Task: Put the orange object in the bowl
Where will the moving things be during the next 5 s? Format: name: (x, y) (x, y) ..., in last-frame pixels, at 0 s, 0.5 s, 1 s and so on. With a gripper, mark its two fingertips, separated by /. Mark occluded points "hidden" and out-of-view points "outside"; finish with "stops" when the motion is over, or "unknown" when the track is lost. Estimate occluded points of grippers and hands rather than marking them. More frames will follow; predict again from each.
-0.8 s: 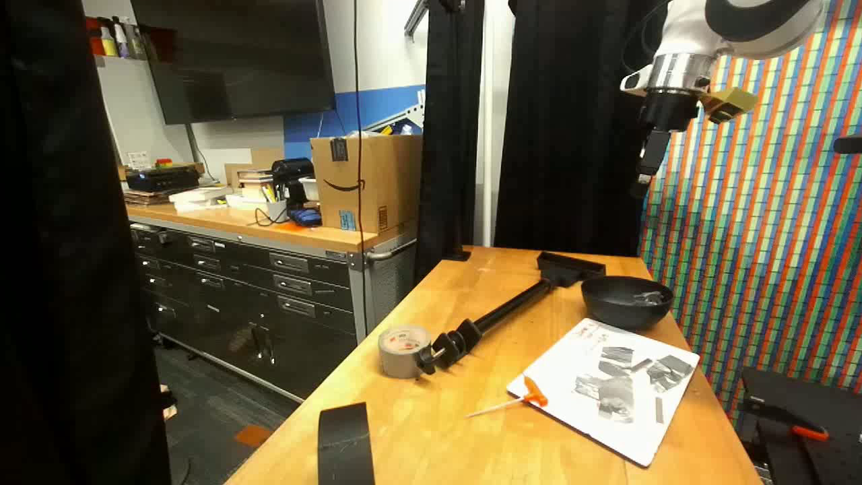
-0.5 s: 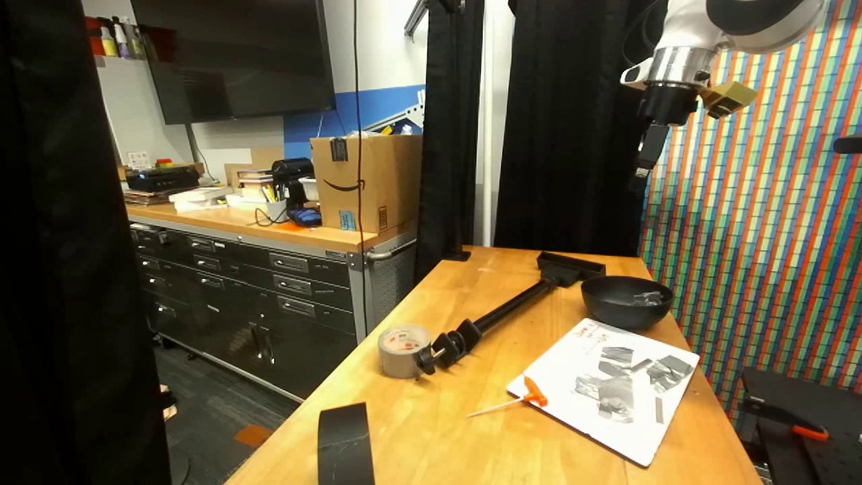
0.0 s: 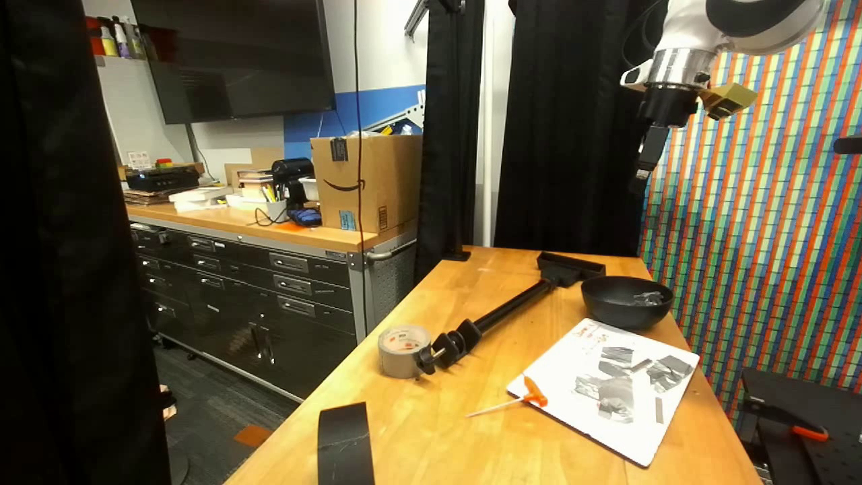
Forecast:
gripper: (635, 189)/(636, 193) (645, 203)/(640, 207) (634, 224)/(608, 225) (598, 242)/(553, 238) (591, 284)/(541, 285) (586, 314)/(535, 318) (567, 331)/(515, 332) (564, 354)/(512, 354) (563, 371)/(512, 372) (562, 380)/(512, 383) (563, 386)/(514, 390)

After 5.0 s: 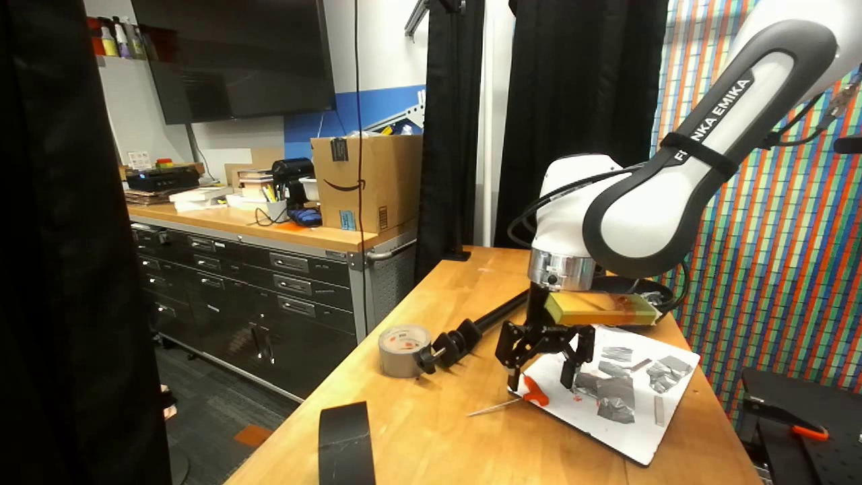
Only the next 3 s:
orange T-handle hex key: (516, 397) (517, 399) (517, 399) (517, 361) (522, 304) (558, 258) (583, 257)
gripper: (563, 386)/(514, 390) (554, 390)/(521, 393) (538, 391)/(527, 392) (536, 379)/(525, 380) (549, 296)/(539, 295) (584, 250)/(576, 248) (607, 252)/(599, 251)

